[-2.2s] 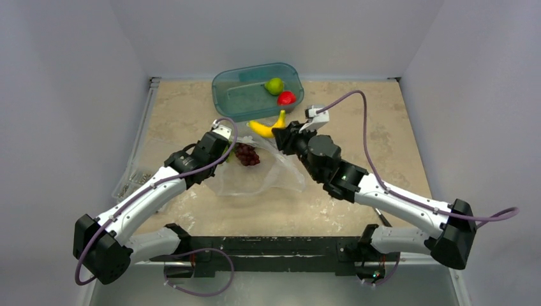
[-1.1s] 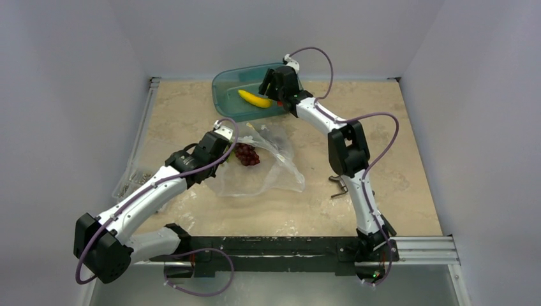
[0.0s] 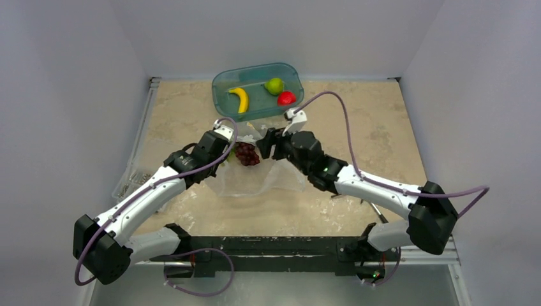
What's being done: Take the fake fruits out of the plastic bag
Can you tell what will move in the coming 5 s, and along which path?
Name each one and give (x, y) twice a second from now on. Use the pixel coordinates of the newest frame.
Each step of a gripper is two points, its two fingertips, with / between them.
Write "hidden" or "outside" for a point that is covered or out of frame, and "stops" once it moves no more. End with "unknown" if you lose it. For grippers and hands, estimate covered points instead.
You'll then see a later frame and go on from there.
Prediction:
purple grape bunch: (247, 155) (246, 153) hidden hidden hidden hidden (243, 145) (253, 115) (262, 80) (253, 96) (255, 97)
clear plastic bag: (256, 162) (254, 161) (253, 160) (253, 158) (252, 160) (249, 166) stops
robot's right gripper: (257, 141)/(273, 138) (236, 168)/(252, 161) (232, 154)/(252, 150) (239, 151)/(244, 150) (237, 158)/(239, 157) (237, 160)/(239, 159) (242, 148)/(244, 147) (267, 109)/(270, 108) (258, 75)/(267, 76) (262, 95)/(279, 96) (258, 142)/(273, 137)

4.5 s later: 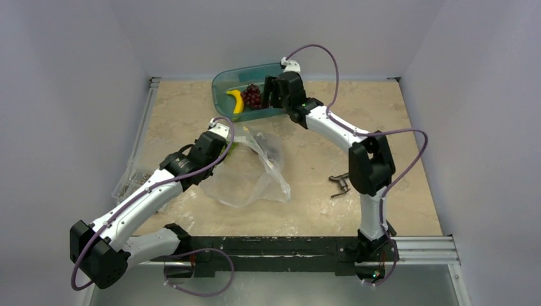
dark round plum: (270, 152) hidden hidden hidden hidden hidden hidden hidden hidden (274, 142) (272, 141)
clear plastic bag: (247, 167) (247, 167) (245, 167) (246, 165) (260, 153) (260, 157) (258, 160) (257, 163) (257, 161) (258, 156) (260, 154)
robot's left gripper: (202, 161)/(202, 161) (202, 161)/(203, 161) (201, 159)/(201, 159) (200, 155)/(201, 155) (202, 155)/(202, 155) (205, 157)/(206, 158) (211, 163)/(211, 163) stops
robot's right gripper: (262, 96)/(279, 97) (257, 142)/(272, 138) (233, 163)/(238, 160) (252, 155)/(260, 152) (265, 149)/(281, 144) (271, 147)/(272, 146) (257, 159)/(258, 159) (247, 163)/(248, 162) (249, 147)/(264, 144) (251, 137)/(266, 134) (252, 138)/(264, 135)

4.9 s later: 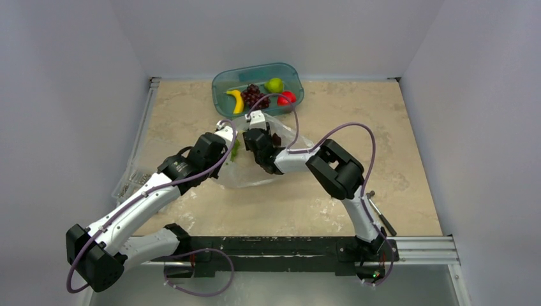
dark round plum: (274, 140) (260, 149) (266, 126) (272, 80) hidden hidden (275, 103) stops
green grape bunch: (234, 150) (234, 150) (233, 150) (231, 147) (233, 148) (233, 149) hidden hidden (243, 181) (251, 194) (250, 169)
small dark red fruit: hidden hidden hidden (274, 151) (273, 153) (273, 153) (273, 153) hidden (277, 164) (280, 170) hidden
clear plastic bag: (260, 154) (260, 156) (257, 156) (257, 159) (254, 162) (254, 163) (254, 165) (261, 172) (273, 187) (281, 195) (277, 180)
robot's left gripper: (213, 163)/(214, 163) (212, 163)/(213, 163) (209, 162)/(210, 162) (198, 156)/(199, 157) (205, 160)/(206, 160) (207, 161)/(208, 162) (211, 164)/(212, 165) (230, 181)/(230, 181) (244, 210)/(244, 210) (253, 222)/(253, 222) (253, 208)/(253, 208)
robot's right gripper: (251, 136)/(262, 133) (248, 153)/(260, 148) (260, 126)/(274, 123) (265, 82)/(279, 82) (257, 90)/(274, 89) (258, 90)/(279, 88) (270, 116)/(292, 114) (267, 147)/(286, 140) (271, 147)/(290, 142) (281, 142)/(301, 138) (276, 151)/(295, 145)

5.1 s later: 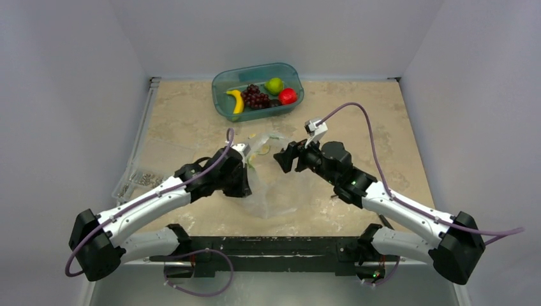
green grape bunch: (249, 161) (243, 158) hidden hidden (240, 171) (247, 155) (256, 120) (260, 93) (259, 84) stops
small dark red fruit: hidden hidden hidden (273, 143) (273, 150) hidden (265, 153) (265, 153) (265, 153) hidden hidden
clear plastic bag: (276, 176) (271, 170) (267, 162) (263, 159) (257, 164) (247, 166) stops
robot's left gripper: (250, 193)/(251, 193) (233, 181)/(233, 182) (248, 162)/(248, 162) (255, 173)/(256, 174) (226, 174)/(226, 174) (210, 164)/(211, 164) (208, 165)/(208, 165) (207, 164)/(207, 164) (207, 164)/(208, 164) stops
robot's right gripper: (274, 155)/(290, 147) (258, 171)/(265, 167) (234, 166)/(249, 162) (228, 166)/(242, 163) (237, 164)/(238, 163) (249, 153)/(250, 152) (264, 99)/(265, 98) (252, 56)/(264, 58) (253, 89)/(273, 87) (247, 153)/(255, 149) (251, 155)/(260, 149)

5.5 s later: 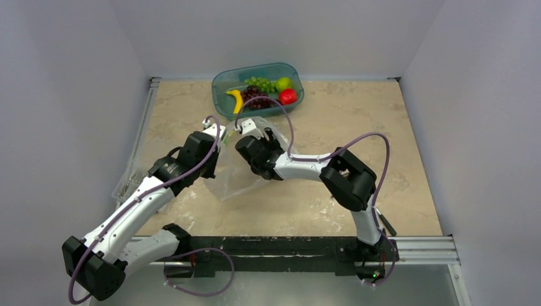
small dark red fruit: hidden hidden hidden hidden hidden hidden (248, 149) (256, 132) (265, 98) hidden hidden
robot's left gripper: (211, 165)/(211, 165) (212, 166)/(213, 167) (221, 174)/(221, 174) (222, 175)/(222, 175) (222, 175)/(222, 175) (221, 174)/(221, 174) (218, 172)/(218, 172) (216, 172)/(217, 172) (216, 172)/(217, 172) (219, 175)/(220, 175) (221, 176)/(223, 177)
robot's right gripper: (258, 148)/(275, 139) (259, 143)/(275, 135) (260, 147)/(263, 146) (252, 143)/(264, 139) (251, 144)/(265, 140) (252, 144)/(261, 140) (246, 150)/(256, 146) (254, 140)/(263, 134) (262, 96)/(273, 93) (263, 79)/(273, 79) (257, 88)/(275, 87)

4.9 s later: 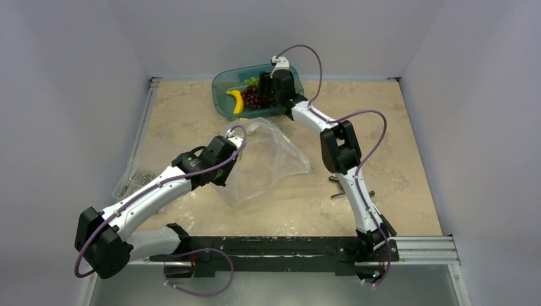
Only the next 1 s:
robot's left gripper: (221, 176)/(223, 177) (216, 171)/(229, 180) (207, 163)/(232, 176)
robot's right gripper: (258, 87)/(273, 87) (263, 89)/(286, 87) (286, 108)/(311, 108)

